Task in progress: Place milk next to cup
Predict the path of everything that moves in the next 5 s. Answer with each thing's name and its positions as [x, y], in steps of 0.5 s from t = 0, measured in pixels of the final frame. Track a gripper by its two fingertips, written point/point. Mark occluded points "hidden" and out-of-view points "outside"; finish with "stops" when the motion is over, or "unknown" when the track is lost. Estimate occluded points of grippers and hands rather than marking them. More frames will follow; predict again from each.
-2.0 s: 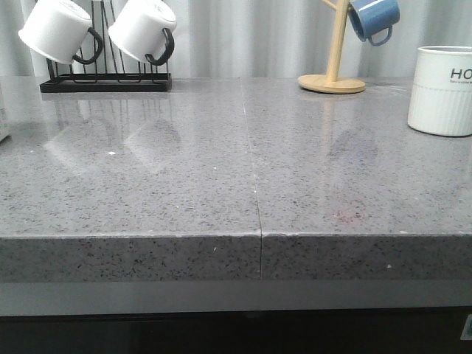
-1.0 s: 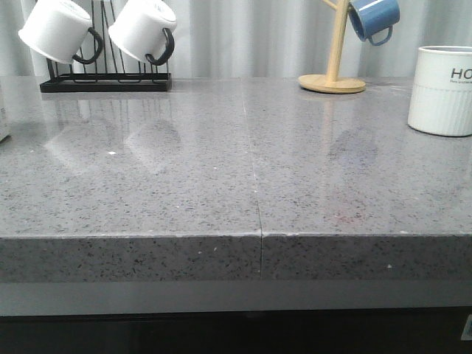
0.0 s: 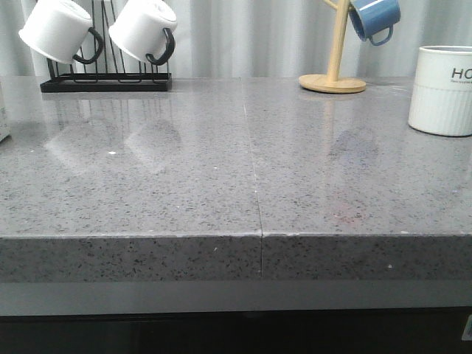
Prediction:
white HOME mug: [445, 91] [445, 91] [445, 91] [446, 89] [417, 80] [344, 60] [292, 56] [277, 77] [276, 96] [276, 100] [276, 100]
robot's right gripper: outside outside outside outside outside [430, 38]/[434, 38] [318, 65]/[321, 65] [312, 81]/[318, 81] [312, 102]/[329, 101] [402, 68]/[403, 68] outside

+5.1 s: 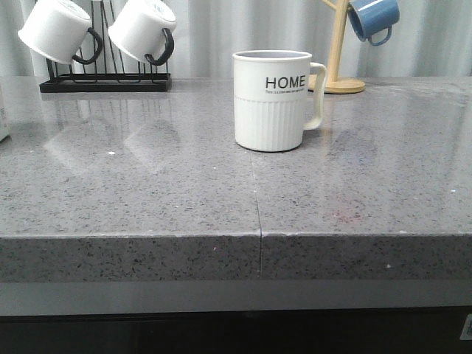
blue and white milk carton: [2, 117] [2, 117] [2, 117] [2, 117] [2, 117] [2, 117] [2, 117] [7, 65] [120, 35] [192, 63] [192, 69]
robot's left gripper: outside outside outside outside outside outside outside/[7, 64] outside/[23, 37] outside [224, 52]/[261, 45] [218, 64]/[268, 54]

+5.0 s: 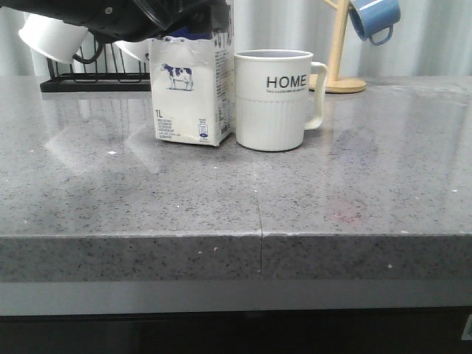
robot's left gripper: [218, 64]/[268, 54] [204, 58]/[263, 45] [143, 25]/[145, 24] outside outside outside outside stops

